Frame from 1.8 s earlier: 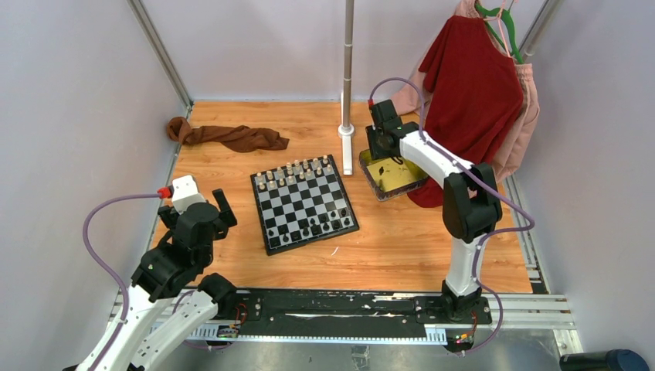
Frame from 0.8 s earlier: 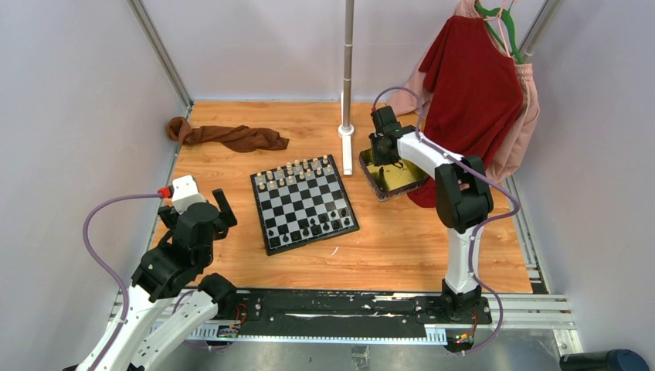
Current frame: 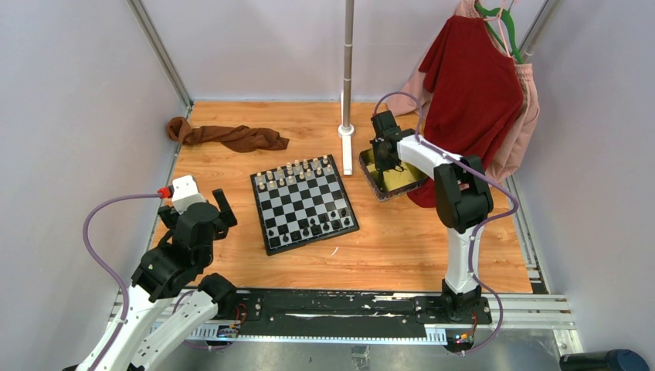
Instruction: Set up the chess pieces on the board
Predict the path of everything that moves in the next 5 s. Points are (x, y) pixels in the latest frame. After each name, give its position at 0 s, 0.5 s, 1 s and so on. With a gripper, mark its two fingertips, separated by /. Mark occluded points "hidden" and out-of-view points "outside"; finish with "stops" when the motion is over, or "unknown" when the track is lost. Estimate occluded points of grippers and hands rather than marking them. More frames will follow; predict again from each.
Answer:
robot's right gripper: (381, 170)/(382, 170) (380, 163)/(382, 163) (344, 167)/(345, 166) (301, 189)/(302, 189) (290, 216)/(291, 215) (291, 223)/(292, 222) (292, 226)/(293, 226) stops

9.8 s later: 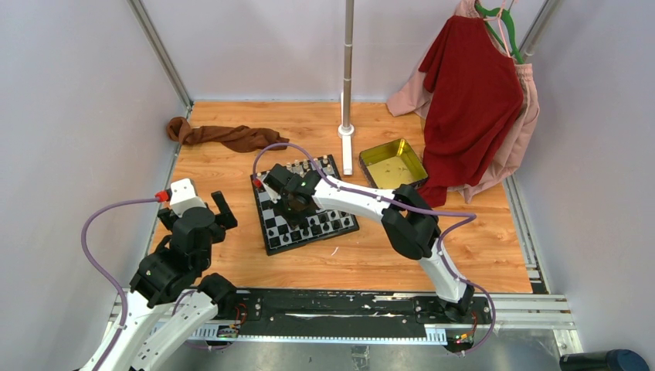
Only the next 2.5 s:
robot's left gripper: (192, 215)/(226, 203) (193, 214)/(226, 203) (193, 214)/(227, 203) (194, 213)/(228, 203) (218, 198)/(251, 190) (228, 189)/(260, 182)
robot's right gripper: (292, 227)/(292, 226) (291, 228)/(293, 225) (287, 227)/(290, 223) (293, 207)/(299, 200) (366, 163)/(383, 156) (395, 170)/(419, 163)

